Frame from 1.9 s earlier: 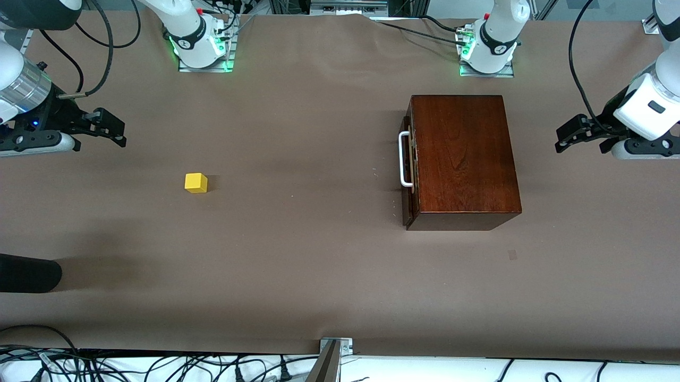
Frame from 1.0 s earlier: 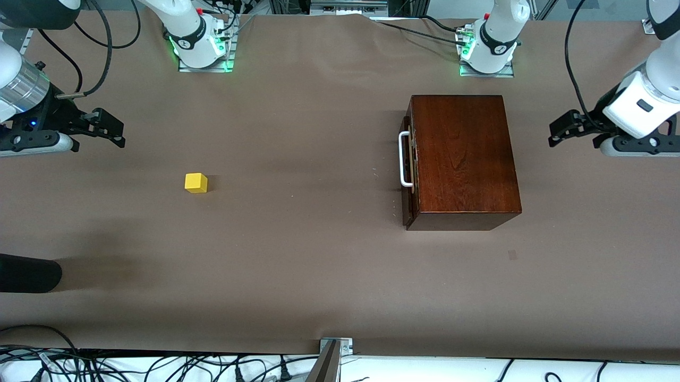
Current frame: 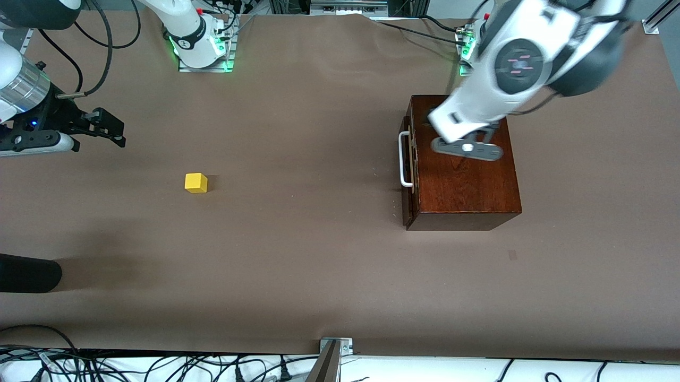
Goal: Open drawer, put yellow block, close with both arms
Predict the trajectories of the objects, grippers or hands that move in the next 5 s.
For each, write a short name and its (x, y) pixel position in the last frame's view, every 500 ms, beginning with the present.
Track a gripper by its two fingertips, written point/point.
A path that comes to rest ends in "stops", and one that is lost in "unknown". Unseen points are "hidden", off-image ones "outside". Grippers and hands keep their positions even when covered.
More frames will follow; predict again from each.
yellow block: (195, 183) (195, 183) (195, 183) (195, 183) (195, 183) (195, 183) (195, 183) (195, 183) (195, 183) (195, 184) (233, 181)
wooden drawer with white handle: (450, 160) (450, 160) (450, 160) (437, 160) (422, 160) (399, 160) stops
robot's left gripper: (436, 123)/(473, 129) (381, 143)/(413, 145) (375, 152)/(405, 153) (368, 155)/(396, 155) (343, 154)/(372, 154) (320, 150)/(350, 153) (365, 136)/(400, 140) (455, 162)/(497, 164) (543, 166)/(586, 173) (558, 153)/(603, 156) (560, 146)/(605, 149)
robot's right gripper: (80, 148)/(122, 144) (80, 148)/(122, 144) (80, 148)/(122, 144) (82, 145)/(124, 141) (82, 145)/(123, 141) (90, 155)/(130, 151) (114, 173)/(151, 169) (145, 189)/(177, 185) (176, 179)/(204, 178) (186, 181)/(205, 180) (188, 191)/(205, 189)

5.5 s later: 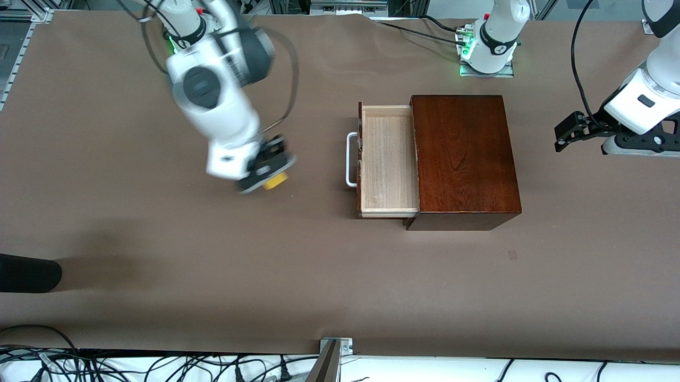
yellow block: (274, 178) (347, 147) (387, 134) (381, 143) (377, 148) stops
robot's left gripper: (560, 146)/(604, 149) (559, 146)/(604, 149) (559, 146)/(604, 149) (559, 146)/(603, 148) (555, 141)/(599, 144) (534, 117)/(574, 132) (521, 98)/(548, 127) (424, 71)/(435, 107) (346, 116)/(347, 148) (340, 143)/(335, 170) (350, 139)/(346, 166)
robot's right gripper: (258, 178)/(275, 167) (359, 145)/(368, 130) (379, 143)/(383, 129) (372, 153)/(375, 138) (369, 156)/(372, 142) (372, 163)/(377, 138) (316, 179)/(334, 151) (182, 194)/(221, 168) (101, 147)/(144, 132) (89, 131)/(130, 124) (79, 133)/(122, 127)

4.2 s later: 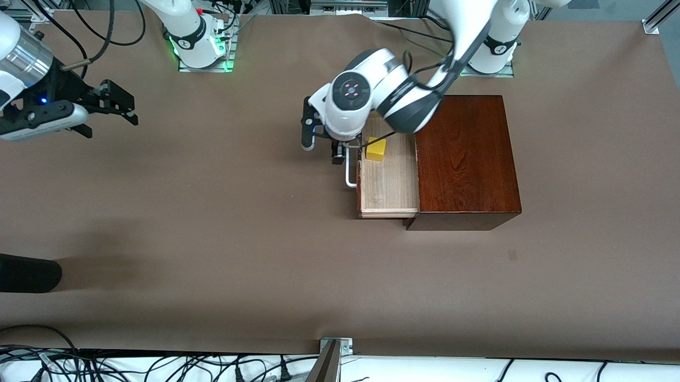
yellow block: (376, 150) (377, 149) (377, 149) (390, 150) hidden hidden hidden hidden hidden hidden hidden
wooden drawer with white handle: (398, 160) (399, 159) (401, 158) (415, 160) (429, 160) (445, 160) (450, 160) stops
robot's left gripper: (338, 127)/(337, 157) (346, 143)/(341, 170) (350, 138)/(347, 166) (360, 141)/(359, 169) (371, 142)/(371, 171) (392, 145)/(394, 174) (395, 146)/(397, 174) (398, 144)/(400, 173) (398, 144)/(400, 172) (374, 138)/(382, 167) (444, 155)/(470, 185)
robot's right gripper: (93, 135)/(135, 123) (84, 132)/(126, 126) (78, 133)/(121, 127) (80, 138)/(123, 131) (75, 141)/(118, 135) stops

